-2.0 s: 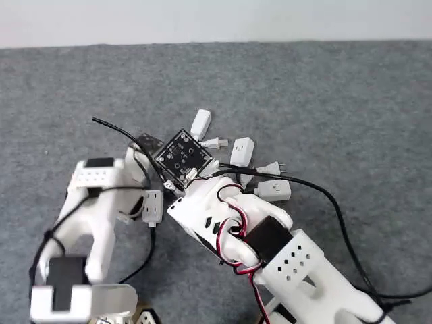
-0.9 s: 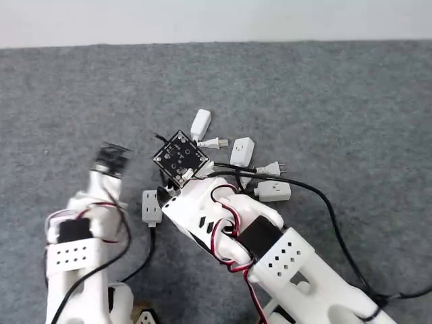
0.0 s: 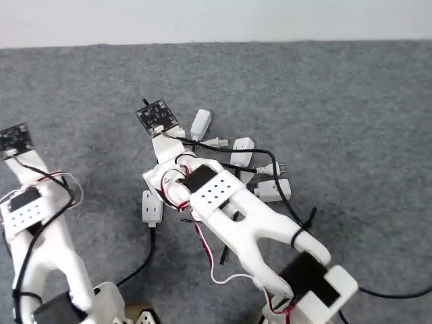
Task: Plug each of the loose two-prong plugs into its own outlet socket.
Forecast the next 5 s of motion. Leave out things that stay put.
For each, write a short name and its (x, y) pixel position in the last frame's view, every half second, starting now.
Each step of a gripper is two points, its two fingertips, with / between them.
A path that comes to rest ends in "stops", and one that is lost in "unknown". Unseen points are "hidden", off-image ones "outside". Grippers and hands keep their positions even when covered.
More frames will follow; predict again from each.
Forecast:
left gripper: (57, 221)/(65, 217) (54, 221)/(61, 217) (54, 221)/(61, 217) (56, 220)/(64, 216) (68, 213)/(76, 211) (75, 206)/(83, 204) stops
right gripper: (165, 191)/(157, 197) (162, 192)/(153, 198) (158, 198)/(149, 204) (160, 199)/(151, 205) (162, 199)/(153, 205) (184, 201)/(175, 207) (207, 204)/(198, 208) stops

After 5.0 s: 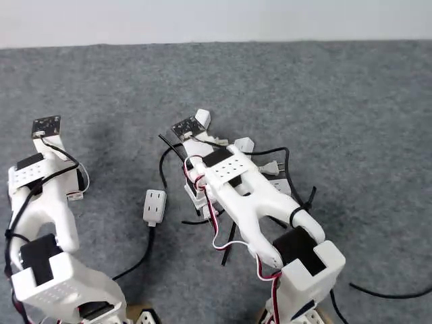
left gripper: (76, 202)/(84, 200) (76, 202)/(84, 200) (76, 202)/(84, 200) (76, 202)/(84, 200) (79, 202)/(87, 200) (86, 201)/(94, 200) (98, 206)/(105, 208) (113, 216)/(119, 220) (113, 219)/(119, 223) (98, 216)/(106, 217) (97, 215)/(105, 217)
right gripper: (209, 202)/(200, 207) (209, 201)/(201, 207) (209, 201)/(201, 207) (208, 201)/(200, 207) (207, 196)/(198, 203) (203, 185)/(195, 191) (193, 186)/(185, 192) (177, 194)/(170, 202) (168, 199)/(160, 206) (165, 198)/(156, 204) (161, 200)/(153, 206)

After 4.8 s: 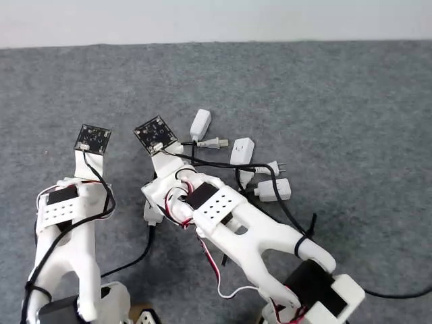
white multi-outlet socket with black cord: (155, 207) (155, 207) (156, 209) (158, 213) (159, 215) (153, 216) hidden hidden hidden hidden hidden
left gripper: (97, 215)/(105, 217) (97, 215)/(105, 217) (97, 215)/(105, 217) (95, 215)/(104, 217) (86, 216)/(94, 216) (73, 216)/(81, 214) (82, 214)/(90, 213) (89, 213)/(97, 213) stops
right gripper: (161, 200)/(153, 206) (162, 199)/(153, 205) (162, 202)/(154, 208) (163, 207)/(154, 213) (160, 215)/(151, 221) (157, 218)/(148, 223) (190, 197)/(181, 202) (300, 195)/(291, 195) (397, 228)/(389, 222) outside outside

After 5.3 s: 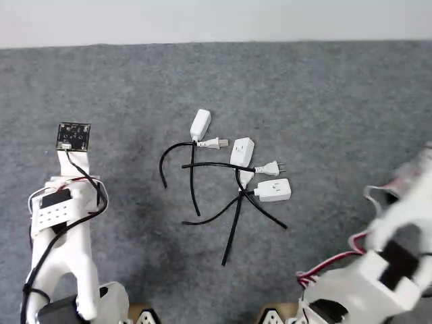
white outlet socket with black cord: (273, 190) (273, 190) (273, 191) (273, 191) (272, 191) (282, 189) (296, 187) (303, 184) (308, 180) (312, 177) (303, 168)
right gripper: (409, 198)/(400, 189) (308, 185)/(292, 184) (283, 196)/(266, 194) (279, 196)/(261, 190) (274, 193)/(255, 190) (284, 193)/(267, 189) (298, 192)/(282, 187) (305, 190)/(291, 181) (310, 187)/(297, 174) (311, 181)/(298, 165) (304, 170)/(290, 157)

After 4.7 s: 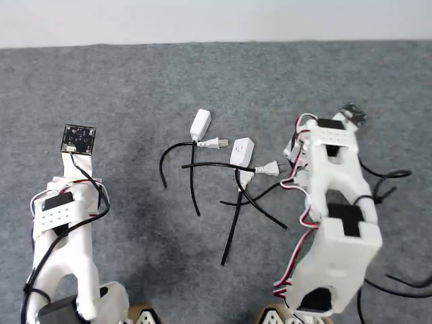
white outlet socket with black cord: (312, 177) (298, 161) (265, 161) hidden hidden (201, 199) (201, 199) (201, 200) (190, 201) (178, 201) (166, 201)
white outlet socket with black cord: (200, 125) (200, 125) (200, 125) (200, 125) (200, 125) (200, 125) (200, 125) (200, 125) (186, 125) stops
white two-prong plug with black cord: (246, 178) (246, 178) (242, 188) hidden hidden hidden (243, 188) stops
left gripper: (92, 215)/(100, 216) (92, 215)/(100, 216) (92, 215)/(100, 216) (92, 215)/(100, 216) (96, 215)/(105, 215) (114, 213)/(126, 213) (190, 210)/(212, 205) (190, 207)/(216, 200) (181, 205)/(201, 198) (169, 204)/(189, 198) (156, 204)/(177, 198)
right gripper: (304, 174)/(290, 160) (304, 167)/(290, 155) (275, 162)/(256, 162) (229, 184)/(213, 192) (219, 191)/(200, 200) (221, 193)/(199, 201) (267, 171)/(246, 173) stops

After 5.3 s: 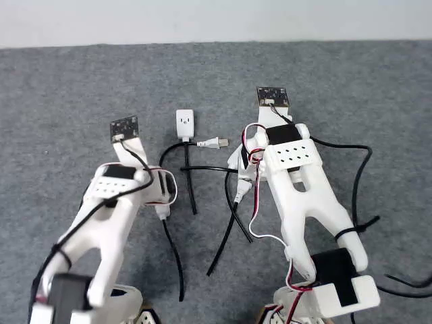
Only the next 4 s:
white outlet socket with black cord: (159, 201) (159, 201) (146, 205) (144, 206) (145, 205) (146, 205) (162, 208) (178, 213) (175, 213)
left gripper: (149, 204)/(169, 198) (153, 212)/(176, 211) (143, 210)/(167, 207) (139, 208)/(162, 205) (138, 208)/(160, 203) (137, 208)/(157, 202) (153, 209)/(172, 206) (169, 212)/(188, 211) (166, 212)/(186, 211)

